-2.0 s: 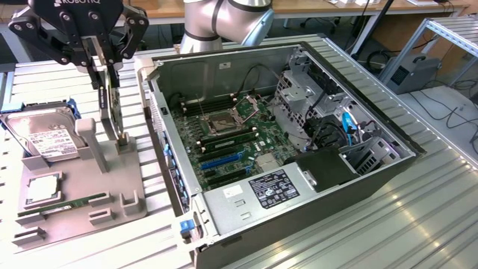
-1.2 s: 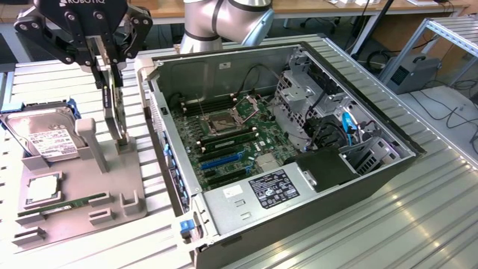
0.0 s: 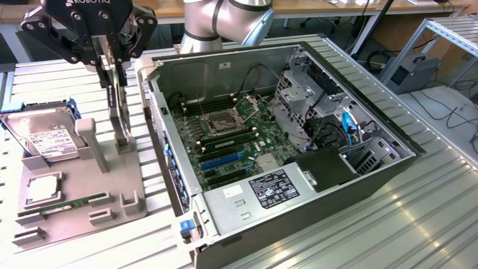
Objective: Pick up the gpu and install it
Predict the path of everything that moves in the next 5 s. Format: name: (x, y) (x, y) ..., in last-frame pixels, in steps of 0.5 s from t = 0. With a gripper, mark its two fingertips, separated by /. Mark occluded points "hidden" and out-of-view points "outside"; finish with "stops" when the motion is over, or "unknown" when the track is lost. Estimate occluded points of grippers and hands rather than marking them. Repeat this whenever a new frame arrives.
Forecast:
graphics card: (116, 98) (119, 97) (121, 97) (123, 96) (124, 95) (126, 95) (128, 94) (130, 93) (132, 92) (133, 92) (135, 91)
gripper: (122, 82)/(109, 84) (125, 82)/(111, 84) (127, 82)/(113, 83) (128, 82)/(115, 83) (130, 81)/(117, 83) (132, 81)/(119, 83) (134, 81)/(121, 82) (135, 81)/(122, 82) (137, 80)/(125, 82) (139, 80)/(127, 81) (141, 80)/(129, 81)

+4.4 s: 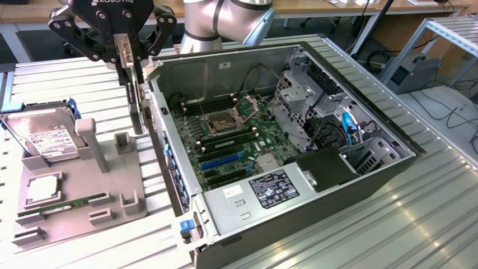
graphics card: (133, 92) (135, 91) (137, 91) (139, 90) (140, 90) (142, 89) (144, 89) (145, 89) (147, 88) stops
gripper: (139, 80)/(126, 81) (141, 80)/(128, 81) (142, 79)/(130, 81) (144, 79)/(132, 81) (146, 79)/(133, 80) (147, 79)/(135, 80) (149, 79)/(137, 80) (150, 78)/(138, 80) (152, 78)/(140, 80) stops

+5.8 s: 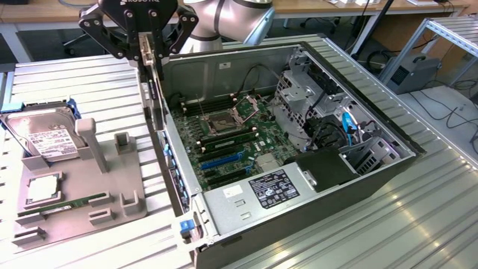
graphics card: (153, 88) (155, 88) (156, 88) (158, 88) (159, 88) (161, 88) (163, 88) (165, 88) (167, 88) stops
gripper: (158, 77)/(146, 79) (160, 77)/(148, 79) (161, 77)/(149, 78) (162, 77)/(150, 78) (164, 76)/(152, 78) (166, 76)/(154, 78) (167, 76)/(155, 77) (168, 76)/(156, 77) (170, 76)/(158, 77) stops

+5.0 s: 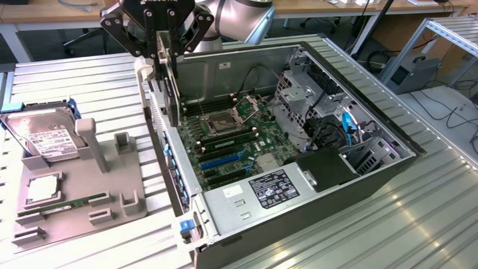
graphics card: (170, 87) (173, 87) (175, 87) (177, 87) (180, 87) (182, 88) (185, 88) (186, 88) (187, 89) stops
gripper: (173, 75)/(161, 77) (175, 75)/(163, 76) (177, 75)/(166, 76) (179, 75)/(168, 76) (182, 74)/(171, 76) (185, 74)/(174, 76) (187, 74)/(176, 76) (189, 74)/(178, 76) stops

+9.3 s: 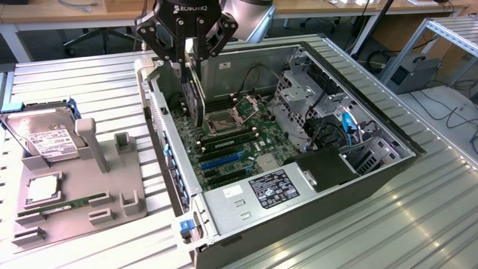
graphics card: (194, 93) (195, 93) (196, 94) (197, 94) (198, 95) (199, 96) (201, 97) (205, 99) stops
gripper: (195, 78)/(185, 80) (196, 79)/(186, 80) (197, 79)/(186, 80) (198, 79)/(187, 81) (199, 80)/(188, 81) (200, 80)/(189, 82) (202, 82)/(192, 83) (206, 84)/(196, 85) stops

